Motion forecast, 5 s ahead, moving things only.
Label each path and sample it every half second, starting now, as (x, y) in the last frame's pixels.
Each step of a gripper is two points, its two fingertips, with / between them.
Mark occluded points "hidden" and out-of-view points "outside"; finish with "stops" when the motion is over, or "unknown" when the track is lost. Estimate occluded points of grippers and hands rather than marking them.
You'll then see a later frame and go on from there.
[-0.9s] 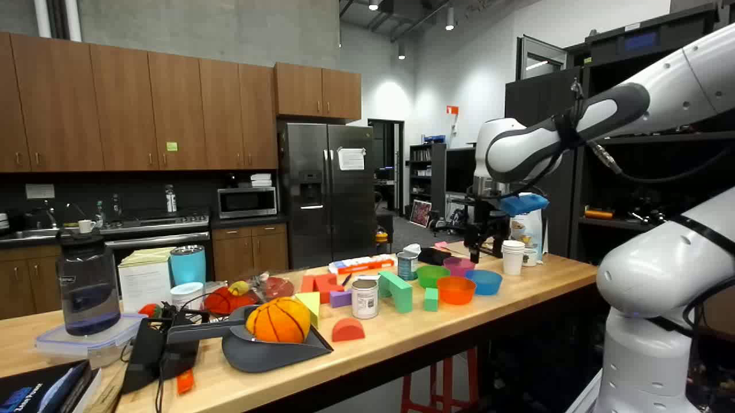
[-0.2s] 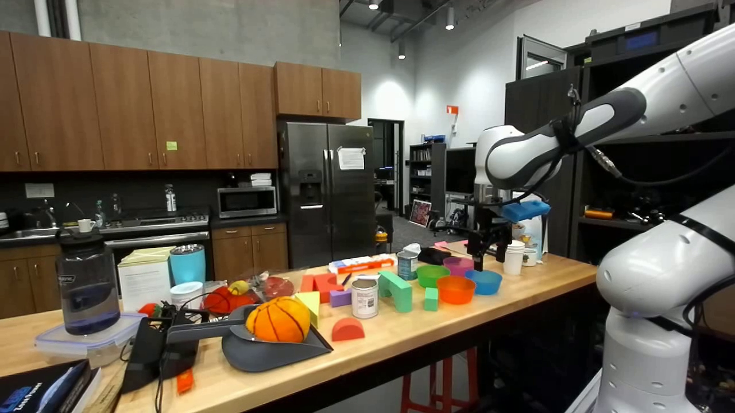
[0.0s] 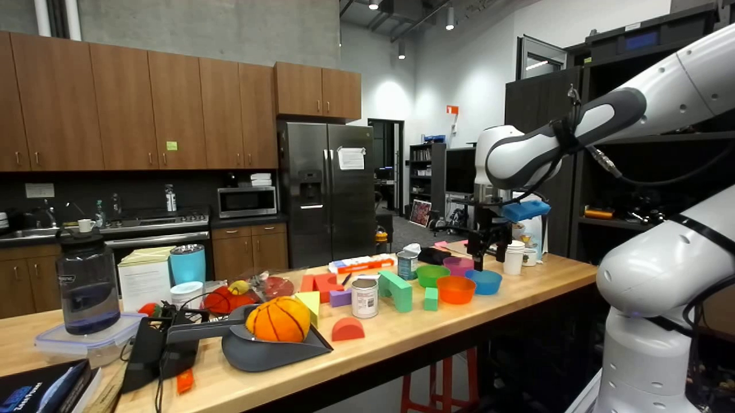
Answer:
gripper: (499, 263)/(479, 271) (499, 263)/(479, 271) (497, 260)/(477, 268) (486, 246)/(465, 252) (467, 210)/(447, 212) (477, 240)/(456, 244) (491, 270)/(473, 280) (490, 271)/(474, 281) (490, 274)/(474, 285) (500, 300)/(491, 324) (520, 311)/(523, 342)

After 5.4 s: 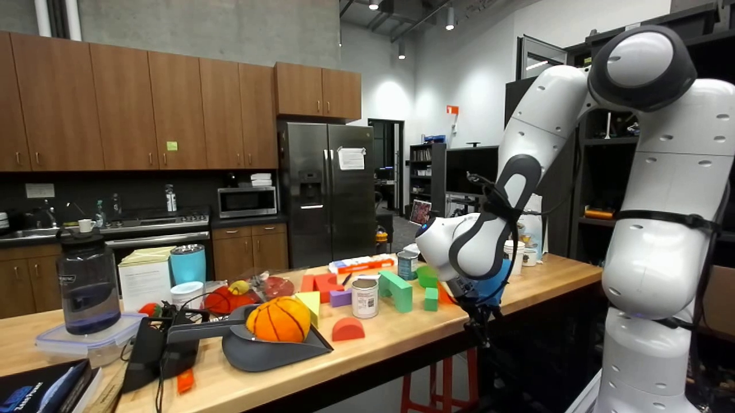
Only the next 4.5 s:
gripper: (503, 324)/(494, 350) (469, 324)/(451, 345) (462, 319)/(447, 342) (464, 317)/(450, 343) (465, 319)/(455, 346) (468, 313)/(465, 340) (478, 302)/(479, 329) (481, 297)/(490, 325) (484, 303)/(497, 330) (488, 305)/(507, 332)

